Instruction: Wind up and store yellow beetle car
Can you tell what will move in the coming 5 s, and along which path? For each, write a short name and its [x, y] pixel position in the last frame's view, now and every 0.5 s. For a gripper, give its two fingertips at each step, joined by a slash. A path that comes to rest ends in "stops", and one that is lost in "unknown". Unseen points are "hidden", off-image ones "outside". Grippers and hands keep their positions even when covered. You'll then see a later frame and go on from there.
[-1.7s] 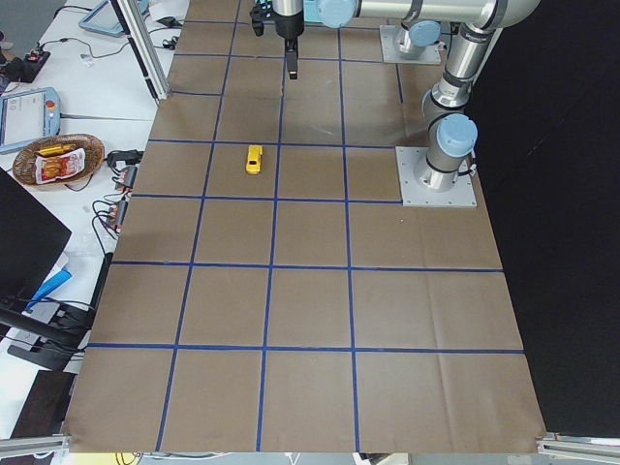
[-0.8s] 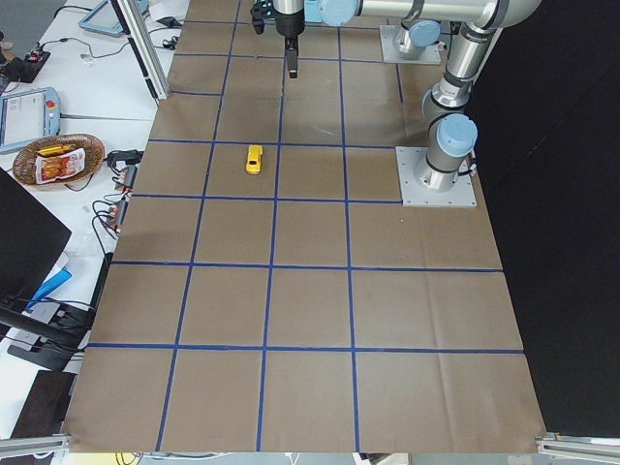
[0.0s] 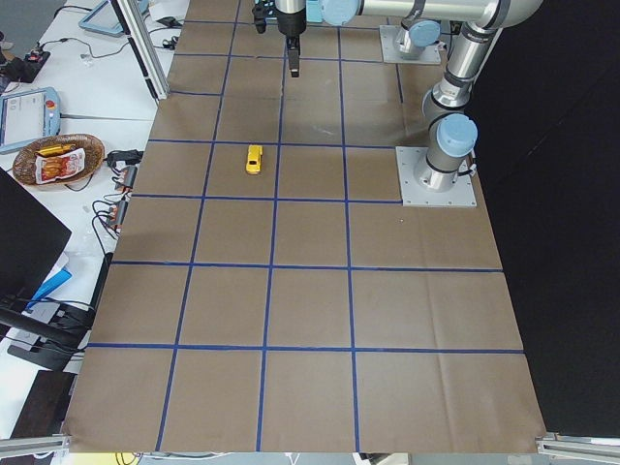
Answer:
robot's left gripper: [296, 77]/[295, 57] [297, 85]/[297, 66] [279, 101]/[290, 83] [265, 126]/[283, 110] [251, 140]/[275, 129] [240, 149]/[265, 142] [240, 153]/[264, 149] [243, 154]/[267, 152] stops

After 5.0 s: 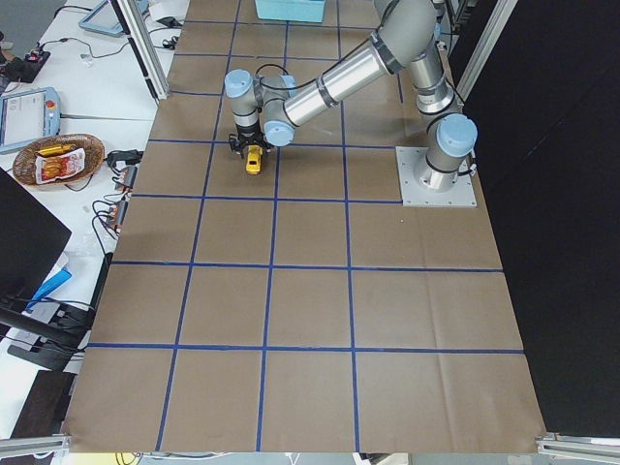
yellow toy beetle car: [254, 159] [254, 159] [254, 158] [254, 158] [256, 158] [257, 159] [256, 161] [256, 164] [256, 166] [258, 171] [259, 176]
robot's left gripper: [244, 157]/[267, 155] [248, 158]/[264, 156] [249, 156]/[261, 155] [250, 156]/[263, 155] [252, 155]/[264, 154] [252, 157]/[264, 156] [252, 159]/[264, 157] [251, 161]/[264, 160] [252, 166]/[264, 164] [253, 170]/[265, 168] [254, 173]/[267, 171]

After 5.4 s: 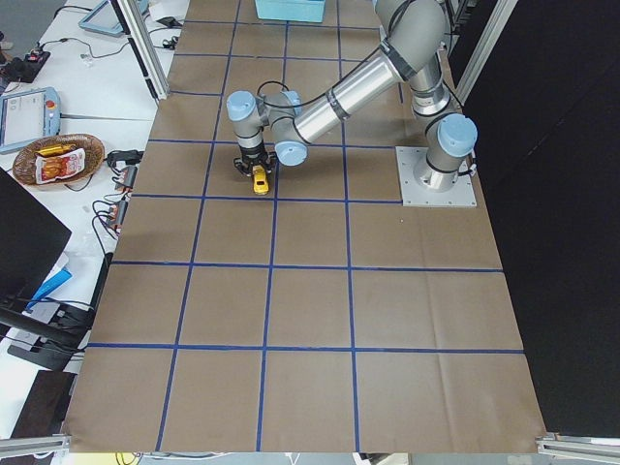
yellow toy beetle car: [260, 180] [260, 183] [260, 183] [260, 181] [260, 181] [260, 181] [260, 175] [259, 159] [259, 144] [257, 136] [256, 128]
robot's left gripper: [255, 179]/[267, 177] [255, 183]/[267, 180] [244, 181]/[267, 177] [240, 171]/[267, 166] [244, 182]/[271, 174] [246, 200]/[270, 191] [237, 198]/[261, 189] [235, 194]/[260, 186] [240, 169]/[263, 158] [258, 120]/[277, 104] [286, 84]/[297, 64]

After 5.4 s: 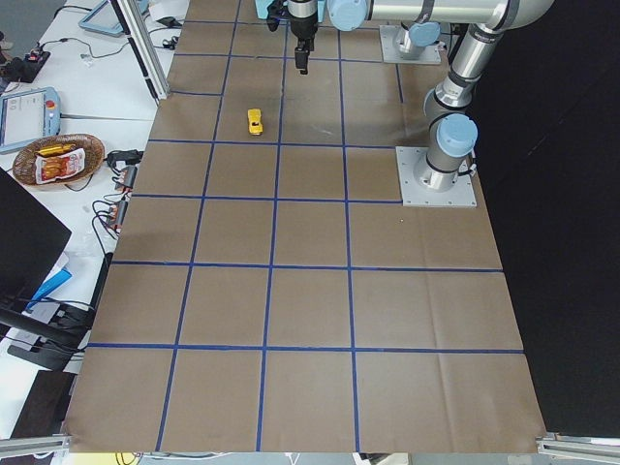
robot's left gripper: [308, 72]/[314, 50] [317, 74]/[321, 54] [308, 84]/[311, 67] [297, 83]/[299, 65] [298, 81]/[301, 62] [299, 81]/[301, 62] [298, 81]/[301, 62] [298, 83]/[300, 64] [298, 85]/[300, 66] stops
robot's right gripper: outside outside outside outside outside outside [294, 18]/[302, 7] [291, 32]/[309, 26] [289, 33]/[312, 30] [280, 42]/[303, 37] [265, 71]/[288, 69]

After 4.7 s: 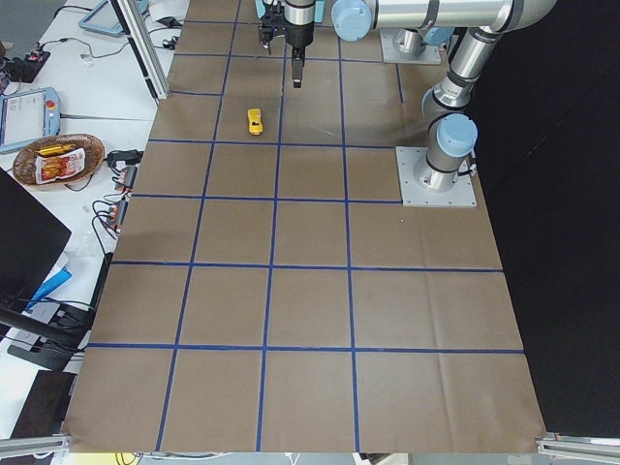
yellow toy beetle car: [255, 121] [255, 121] [255, 120] [255, 120] [255, 119] [255, 118] [257, 117] [258, 116] [255, 103] [258, 79] [260, 61]
robot's right gripper: [272, 54]/[295, 51] [260, 81]/[283, 80] [250, 99]/[273, 98] [243, 107]/[267, 107] [247, 112]/[269, 111] [250, 115]/[272, 112] [252, 117]/[270, 115] [254, 116]/[266, 115] [250, 106]/[263, 105] [248, 84]/[260, 82] [258, 46]/[269, 42]

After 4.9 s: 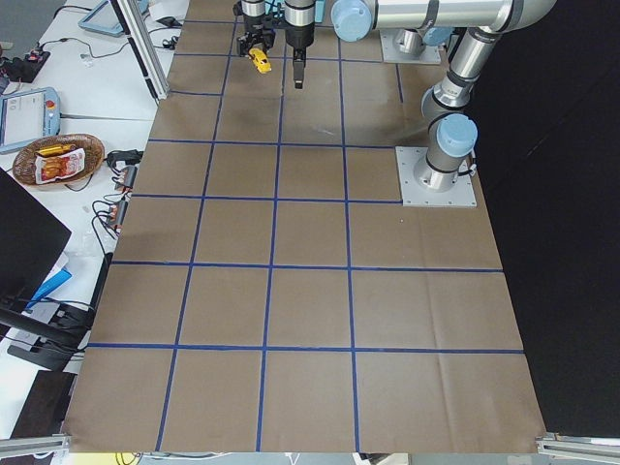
robot's right gripper: [255, 58]/[266, 54] [271, 15]/[280, 11] outside outside outside outside outside [295, 1]/outside [296, 5]/outside [294, 3]/outside outside

